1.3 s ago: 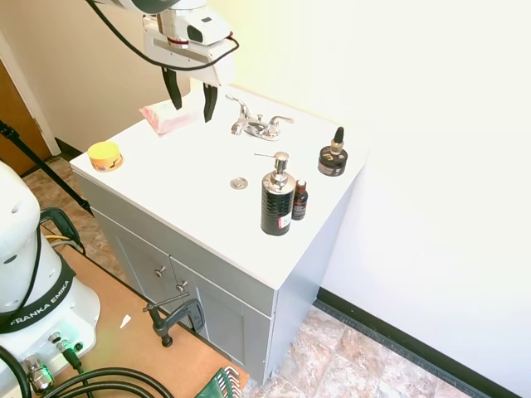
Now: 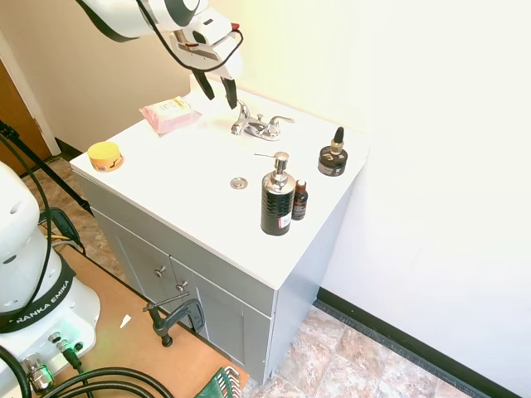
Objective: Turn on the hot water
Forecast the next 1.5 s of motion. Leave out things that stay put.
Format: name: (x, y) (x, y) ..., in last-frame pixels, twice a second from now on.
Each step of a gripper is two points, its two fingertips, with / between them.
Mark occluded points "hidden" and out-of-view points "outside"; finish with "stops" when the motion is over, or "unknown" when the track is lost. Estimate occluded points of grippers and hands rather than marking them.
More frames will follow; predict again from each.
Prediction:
robot gripper: (212, 99)/(233, 109) (230, 89)/(250, 97) (232, 97)/(251, 103) (235, 107)/(254, 112)

